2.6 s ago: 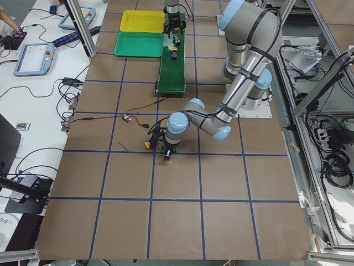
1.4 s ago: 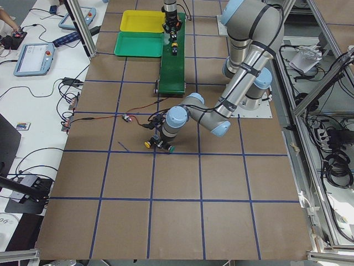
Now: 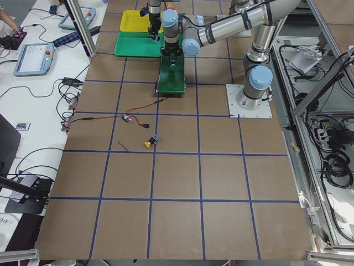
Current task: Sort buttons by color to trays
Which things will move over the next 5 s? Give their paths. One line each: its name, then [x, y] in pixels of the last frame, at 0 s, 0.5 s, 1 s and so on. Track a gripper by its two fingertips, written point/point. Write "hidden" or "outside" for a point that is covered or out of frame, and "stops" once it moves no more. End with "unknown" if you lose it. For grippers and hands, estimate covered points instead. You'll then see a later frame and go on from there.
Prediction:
yellow push button: hidden hidden hidden [175, 39] [175, 38] [175, 36] [175, 35] [175, 33] [175, 31] [175, 29] [172, 24]
green push button: [173, 64] [173, 64] hidden hidden hidden [173, 57] [174, 55] [174, 54] hidden hidden hidden
yellow push button: [151, 142] [151, 142] [151, 142] [151, 142] [151, 142] [151, 142] [151, 142] [152, 135] [156, 119] [159, 103] [165, 87]
orange cylinder: hidden hidden hidden [176, 11] [176, 11] [175, 11] hidden hidden hidden hidden [183, 4]
robot's left gripper: [170, 60]/[176, 60] [170, 55]/[182, 55] [160, 69]/[174, 66] [155, 99]/[170, 95] [145, 116]/[161, 118] [146, 135]/[161, 140] [149, 139]/[161, 144] [150, 137]/[160, 142] [152, 134]/[158, 136] [155, 109]/[162, 109] [166, 79]/[172, 79]
robot's right gripper: [154, 40]/[157, 38] [152, 35]/[158, 30] [159, 20]/[167, 15] [164, 15]/[175, 11] [167, 17]/[178, 13] [169, 22]/[180, 18] [169, 30]/[180, 26] [169, 32]/[180, 29] [172, 34]/[183, 30] [174, 35]/[182, 32] [173, 29]/[176, 27]

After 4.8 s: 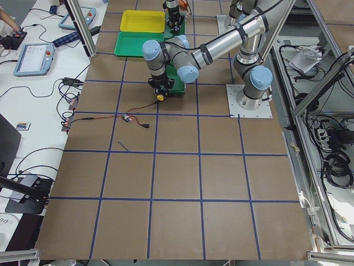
yellow push button: [175, 28] [166, 19] [158, 10] [153, 13] [149, 15] stops
green push button: hidden hidden hidden hidden [174, 44] [174, 42] [174, 41] [174, 39] [174, 38] [174, 36] [174, 35]
yellow push button: [161, 94] [171, 77] [180, 61] [180, 60] [180, 58] [180, 57] [180, 55] [180, 54] [180, 52] [180, 51] [180, 49]
robot's left gripper: [161, 91]/[168, 92] [172, 67]/[179, 66] [177, 58]/[185, 57] [169, 52]/[182, 50] [170, 36]/[184, 31] [175, 29]/[185, 20] [174, 29]/[178, 18] [174, 30]/[178, 18] [175, 31]/[177, 19] [173, 34]/[172, 22] [169, 33]/[168, 21]
robot's right gripper: [175, 33]/[179, 31] [167, 22]/[171, 20] [158, 15]/[160, 12] [154, 14]/[155, 12] [151, 13]/[154, 8] [155, 3]/outside outside [169, 2]/outside [172, 9]/[183, 5] [171, 18]/[183, 16] [172, 24]/[184, 22]

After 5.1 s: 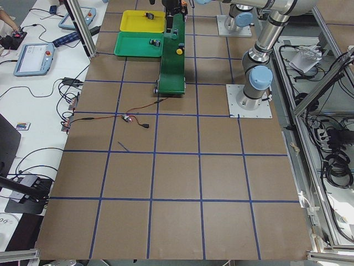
green push button: [174, 34] [175, 33] [175, 31] [173, 26] [171, 22] [162, 22] [155, 27] [153, 34] stops
yellow push button: [180, 49] [180, 47] [180, 46] [180, 44] [180, 43] [180, 41] [180, 40] [181, 38] [181, 37] [181, 35] [181, 33]
robot's right gripper: [172, 25]/[184, 22] [171, 27]/[182, 25] [170, 29]/[181, 26] [171, 30]/[181, 28] [172, 28]/[176, 27] [159, 23]/[162, 22] [153, 30]/[156, 28] [153, 35]/[155, 33] [150, 31]/[156, 25] [162, 17]/[170, 11] [175, 17]/[180, 10]

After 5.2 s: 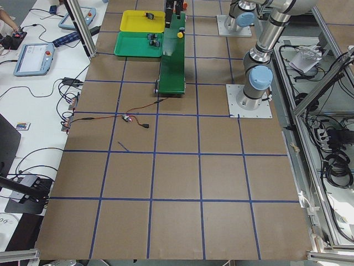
yellow push button: [181, 33] [181, 31] [181, 30] [181, 28] [181, 27] [180, 25] [176, 22] [167, 14] [158, 12] [151, 17] [144, 21]
robot's right gripper: [179, 19]/[182, 12] [183, 20]/[180, 13] [183, 24]/[176, 18] [184, 25]/[177, 19] [184, 26]/[177, 21] [184, 26]/[178, 22] [182, 25]/[178, 22] [169, 15]/[167, 12] [152, 17]/[152, 14] [147, 20]/[148, 17] [143, 20]/[146, 15]

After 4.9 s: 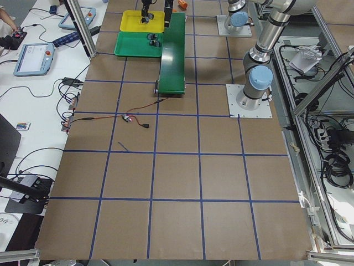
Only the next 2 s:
robot's right gripper: [144, 20]/[146, 16] [147, 12]/[150, 6] outside outside outside

